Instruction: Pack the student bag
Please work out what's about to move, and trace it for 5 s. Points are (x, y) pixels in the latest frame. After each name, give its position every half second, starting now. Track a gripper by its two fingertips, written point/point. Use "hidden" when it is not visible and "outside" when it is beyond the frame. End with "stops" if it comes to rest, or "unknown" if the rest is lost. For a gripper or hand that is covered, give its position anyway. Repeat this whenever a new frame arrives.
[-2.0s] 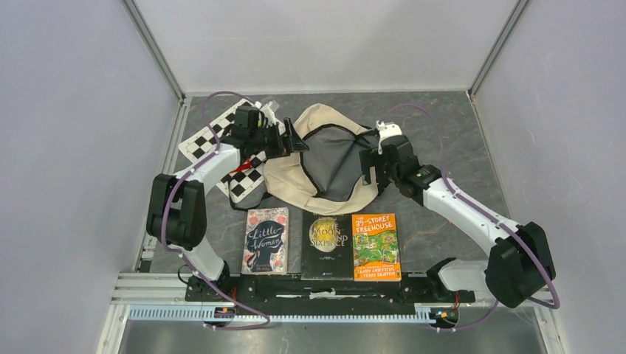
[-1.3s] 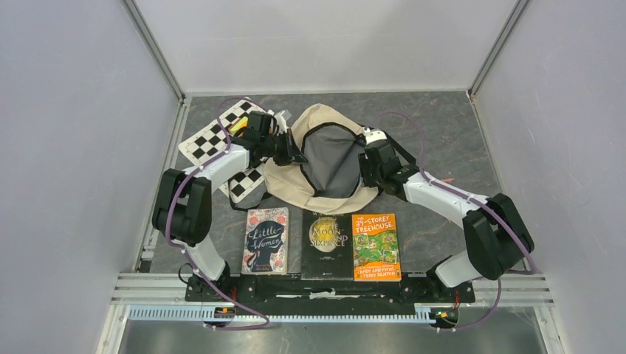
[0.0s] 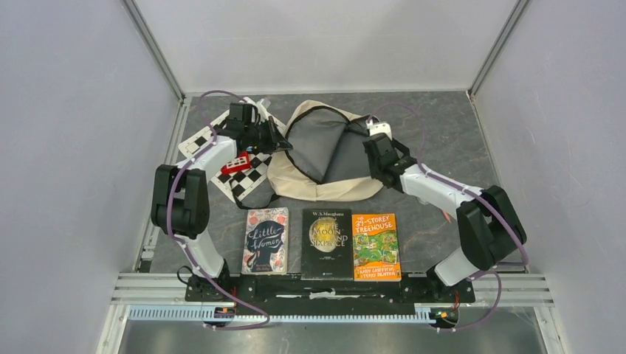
Little Women book: (265, 241) (265, 241) (265, 241) (265, 241) (265, 241) (269, 241) (279, 242) (284, 242) stops
robot's left gripper: (291, 147)/(291, 147) (288, 153)/(292, 151) (267, 150)/(287, 144) (244, 206)/(264, 194) (232, 220)/(253, 206) (246, 230)/(264, 215) (263, 233)/(280, 219) (265, 234)/(284, 222) (267, 234)/(275, 230) stops
robot's right gripper: (381, 167)/(381, 167) (388, 165)/(393, 164) (371, 156)/(398, 151) (339, 192)/(363, 184) (334, 197)/(357, 189) (331, 199)/(353, 190) (321, 211)/(341, 202) (307, 229)/(321, 224) (294, 233)/(305, 230) (289, 231)/(299, 228) (291, 230)/(291, 230)

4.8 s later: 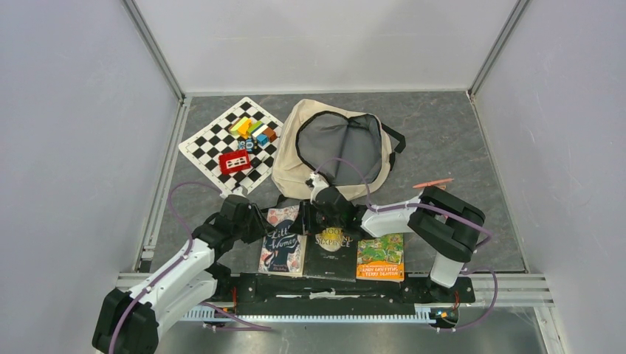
Little Women book: (284, 241) (285, 238) (296, 217) (299, 216) (302, 219) (301, 207) (311, 214) (314, 232) (316, 230) (339, 192) (385, 156)
robot's left gripper: (268, 233)/(275, 230) (262, 232)/(280, 223) (253, 215)/(273, 206) (269, 224)/(287, 217) (286, 226)/(288, 225) (283, 210)/(285, 209) (294, 218)/(295, 219) (298, 232)/(299, 233) (302, 232)/(302, 234) (302, 184)/(315, 200) (303, 156)/(324, 156)
robot's right gripper: (290, 230)/(295, 229) (293, 226)/(293, 226) (305, 208)/(305, 208) (306, 209)/(306, 209) (310, 209)/(310, 209) (328, 192)/(349, 182) (330, 199)/(345, 174) (331, 224)/(336, 195) (332, 224)/(332, 219) (346, 197)/(349, 193) (391, 160)/(398, 159)

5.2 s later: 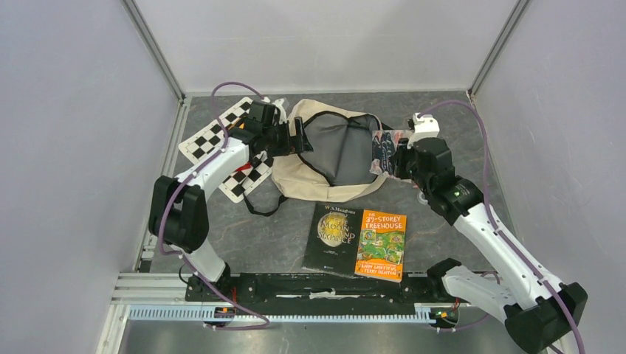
Little Women book: (391, 153) (382, 153) (372, 153) (363, 153) (355, 147) (341, 142) (327, 141) stops
robot's left gripper: (291, 153)/(313, 150) (301, 159)/(316, 156) (320, 138)/(320, 138) (326, 132)/(326, 132) (327, 131)/(327, 131) (330, 132)/(330, 132) (329, 133)/(329, 133) (308, 130)/(308, 130) (294, 145)/(300, 138) (263, 141)/(283, 133) (303, 197)/(325, 198)
robot's right gripper: (392, 157)/(398, 156) (383, 155)/(388, 156) (379, 161)/(384, 162) (367, 152)/(370, 154) (357, 148)/(360, 150) (340, 137)/(343, 140) (320, 135)/(323, 137) (327, 142)/(341, 149) (340, 138)/(362, 141) (368, 156)/(392, 155) (391, 213)/(416, 215)

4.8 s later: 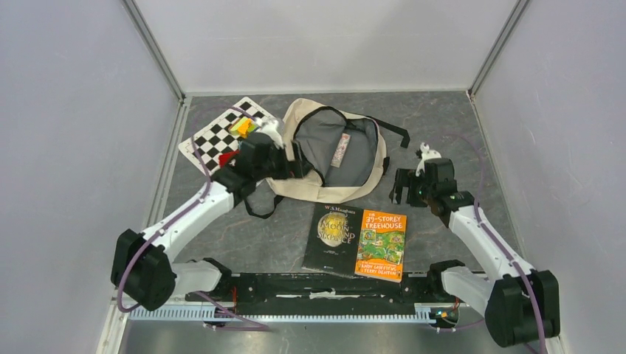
orange Treehouse book: (380, 246) (380, 246) (380, 246) (383, 246) (383, 244) (381, 239) (376, 216) (372, 198) (368, 200) (341, 221) (337, 241)
robot's left gripper: (289, 167)/(312, 166) (334, 227)/(356, 231) (356, 239)/(375, 241) (364, 240)/(383, 241) (364, 240)/(382, 242) (361, 235)/(381, 237) (347, 199)/(364, 205) (341, 206)/(357, 212) (358, 209)/(360, 211) (329, 230)/(332, 232) (321, 256)/(322, 258)
robot's right gripper: (390, 195)/(415, 197) (388, 223)/(411, 225) (385, 227)/(407, 229) (384, 227)/(406, 229) (391, 225)/(398, 226) (391, 219)/(393, 220) (387, 189)/(389, 189) (382, 175)/(384, 174) (382, 176)/(383, 175) (369, 193)/(383, 184) (352, 216)/(355, 199)

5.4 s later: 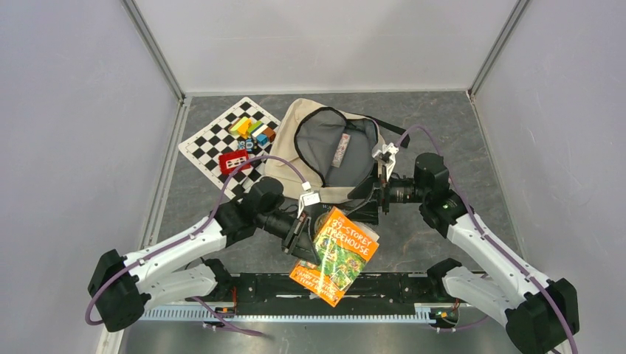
orange Treehouse book: (335, 256) (335, 256) (337, 253) (337, 246) (349, 207) (362, 162) (369, 152) (370, 151) (360, 142) (348, 141) (326, 133)
robot's left gripper: (319, 260)/(320, 262) (319, 261)/(319, 263) (322, 258)/(322, 261) (321, 254)/(322, 257) (302, 204)/(319, 214) (287, 163)/(306, 156) (296, 144)/(314, 135) (310, 138)/(310, 138) (311, 121)/(311, 121) stops
robot's right gripper: (345, 216)/(347, 197) (345, 213)/(344, 191) (339, 228)/(335, 210) (343, 232)/(342, 228) (346, 201)/(348, 199) (373, 151)/(377, 152) (384, 141)/(388, 143) (383, 144)/(386, 147) (373, 135)/(376, 139) (359, 136)/(362, 140) (332, 123)/(336, 126)

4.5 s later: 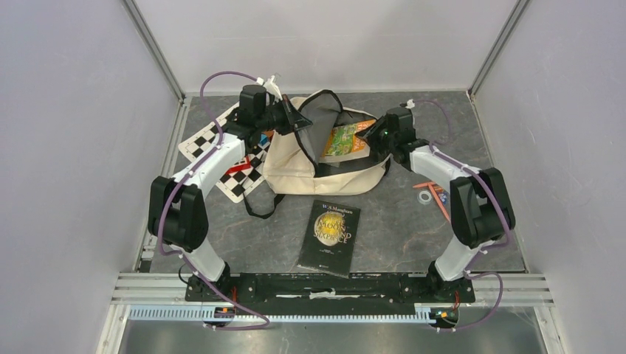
black book with gold moon: (329, 239) (329, 239) (329, 239) (329, 239) (329, 239) (329, 239) (329, 239) (329, 239) (331, 237) (334, 235) (339, 231)
orange Treehouse book: (347, 141) (324, 132) (326, 142) (319, 139) stops
robot's left gripper: (311, 123)/(311, 123) (312, 123)/(312, 123) (311, 125)/(311, 125) (310, 127)/(310, 127) (296, 137)/(309, 132) (263, 165)/(285, 160) (284, 237)/(303, 234) (296, 237)/(314, 231) (310, 235)/(326, 229) (311, 237)/(329, 230) (317, 234)/(334, 228)
robot's right gripper: (358, 135)/(361, 139) (332, 123)/(337, 127) (346, 140)/(362, 147) (337, 139)/(343, 141) (331, 137)/(350, 138) (357, 162)/(380, 157) (361, 221)/(379, 221) (352, 233)/(366, 235) (345, 236)/(357, 238) (345, 231)/(358, 234) (347, 224)/(359, 227)

